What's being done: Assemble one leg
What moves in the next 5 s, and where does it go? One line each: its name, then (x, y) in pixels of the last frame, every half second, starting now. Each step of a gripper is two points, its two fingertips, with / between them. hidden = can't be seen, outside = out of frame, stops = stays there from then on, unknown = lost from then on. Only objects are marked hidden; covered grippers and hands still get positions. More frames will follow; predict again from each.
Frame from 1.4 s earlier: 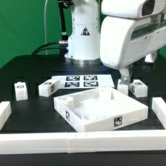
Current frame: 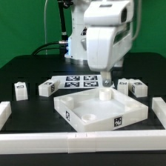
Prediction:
white square tabletop: (100, 109) (100, 109) (100, 109) (100, 109) (100, 109) (100, 109) (99, 109) (96, 110) (96, 110) (96, 112) (97, 114)
gripper: (108, 85)/(116, 76) (104, 90)/(110, 80) (92, 91)/(92, 80) (90, 97)/(84, 85) (86, 98)/(81, 85) (90, 103)/(80, 89) (86, 100)/(81, 92) (84, 97)/(83, 95) (84, 97)/(83, 95) (90, 100)/(90, 98) (96, 100)/(96, 98)

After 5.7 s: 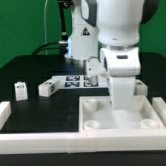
white square tabletop: (122, 117) (129, 117) stops
gripper: (114, 104)/(114, 103) (121, 103)/(120, 102) (122, 110)/(119, 96) (122, 110)/(119, 95) (125, 96)/(123, 83) (123, 92)/(126, 80) (119, 90)/(136, 81) (130, 84)/(154, 82) (132, 83)/(156, 81) (132, 82)/(155, 80) (131, 81)/(154, 79)

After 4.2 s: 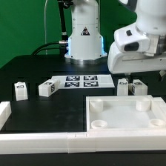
white table leg: (139, 88) (139, 88) (139, 88) (139, 88) hidden hidden hidden (141, 68) (143, 71) (145, 68) (147, 67)
gripper: (132, 82)/(156, 80) (131, 81)/(154, 79) (134, 84)/(156, 81) (134, 88)/(156, 85) (129, 91)/(150, 89) (135, 91)/(145, 89) (135, 90)/(145, 89) (135, 69)/(146, 68) (140, 74)/(151, 73) (138, 66)/(150, 64) (144, 66)/(155, 64)

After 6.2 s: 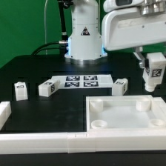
white table leg: (154, 71) (159, 74) (164, 83) (165, 89) (162, 96) (160, 101) (159, 105) (159, 105) (155, 105) stops
gripper: (148, 67)/(161, 65) (153, 70)/outside (158, 79)/outside (159, 83)/outside (155, 91)/outside (154, 96)/outside (153, 100)/outside (151, 100)/outside (144, 101)/outside (144, 101)/outside (143, 97)/outside

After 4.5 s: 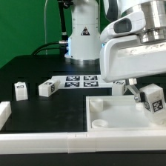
white table leg: (155, 105) (154, 105) (153, 103) (152, 103) (150, 104) (150, 104) (153, 104) (153, 104) (155, 105) (157, 105) (157, 105)
gripper: (144, 101)/outside (143, 97)/outside (143, 97)/outside (143, 98)/outside (131, 97)/(162, 90) (133, 98)/(163, 91) (140, 96)/outside (139, 98)/outside (141, 99)/outside (148, 97)/(162, 94) (148, 97)/(163, 95)

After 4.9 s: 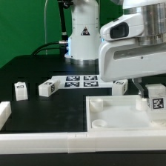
gripper: (148, 97)/(163, 95) (150, 95)/(164, 97) (153, 95)/(165, 99) (144, 97)/outside (149, 103)/outside (152, 105)/outside (157, 104)/outside (152, 103)/outside (151, 102)/(164, 105) (155, 100)/outside (147, 100)/outside

